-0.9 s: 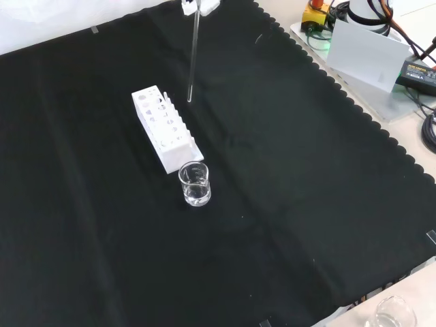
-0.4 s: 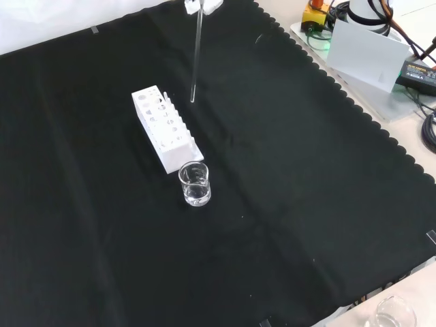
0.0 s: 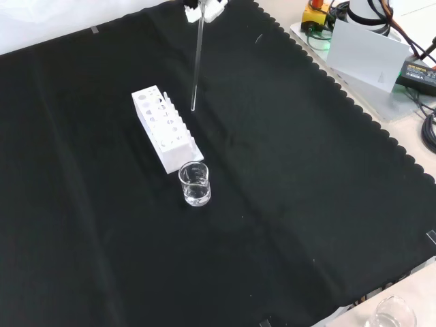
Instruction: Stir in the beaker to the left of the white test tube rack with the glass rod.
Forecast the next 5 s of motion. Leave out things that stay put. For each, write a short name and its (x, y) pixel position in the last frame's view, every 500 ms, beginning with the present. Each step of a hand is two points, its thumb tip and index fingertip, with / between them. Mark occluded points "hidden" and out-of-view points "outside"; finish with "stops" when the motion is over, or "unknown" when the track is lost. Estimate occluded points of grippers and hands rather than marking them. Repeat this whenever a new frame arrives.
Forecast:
glass rod: (198, 53) (199, 71) (200, 90) (199, 108) (192, 111) (186, 123) (183, 133) (188, 138) (195, 142) (195, 149) (183, 146)
white five-fingered robot hand: (207, 18)/(197, 16) (207, 36)/(196, 35) (206, 55)/(196, 56) (205, 74)/(194, 77) (198, 78)/(187, 80) (190, 91)/(180, 93) (187, 104)/(176, 106) (191, 110)/(181, 113) (198, 114)/(187, 117) (198, 123)/(188, 125) (185, 120)/(174, 122)

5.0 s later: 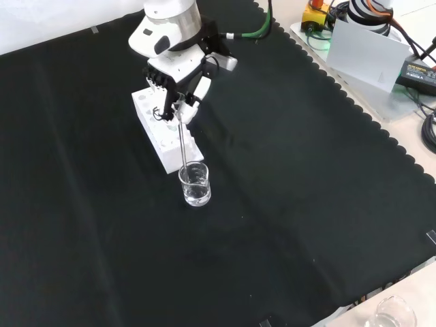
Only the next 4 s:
glass rod: (183, 146) (187, 141) (186, 144) (184, 147) (183, 151) (202, 145) (204, 150) (195, 156) (192, 146)
white five-fingered robot hand: (185, 120)/(174, 122) (188, 113)/(178, 115) (187, 118)/(177, 120) (187, 122)/(176, 125) (186, 127)/(176, 129) (205, 118)/(196, 122) (212, 124)/(202, 128) (200, 132)/(190, 135) (197, 120)/(187, 123)

